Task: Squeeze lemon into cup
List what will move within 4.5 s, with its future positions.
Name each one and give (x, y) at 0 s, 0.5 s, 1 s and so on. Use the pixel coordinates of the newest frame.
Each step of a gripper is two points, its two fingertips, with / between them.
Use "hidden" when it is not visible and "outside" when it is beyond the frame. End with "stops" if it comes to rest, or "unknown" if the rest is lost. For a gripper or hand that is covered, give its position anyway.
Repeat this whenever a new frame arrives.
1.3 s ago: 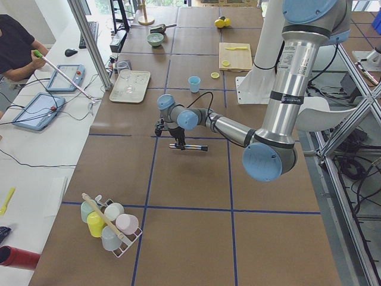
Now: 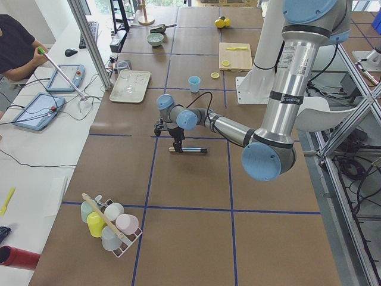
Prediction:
reacher stick with green handle: (63, 74) (62, 78) stops
robot's left gripper: (181, 153)/(183, 140) (175, 141)/(177, 129) (156, 141)/(162, 127) (143, 170)/(152, 155) (143, 209)/(153, 189) (153, 217)/(161, 196) (157, 215)/(162, 194) stops

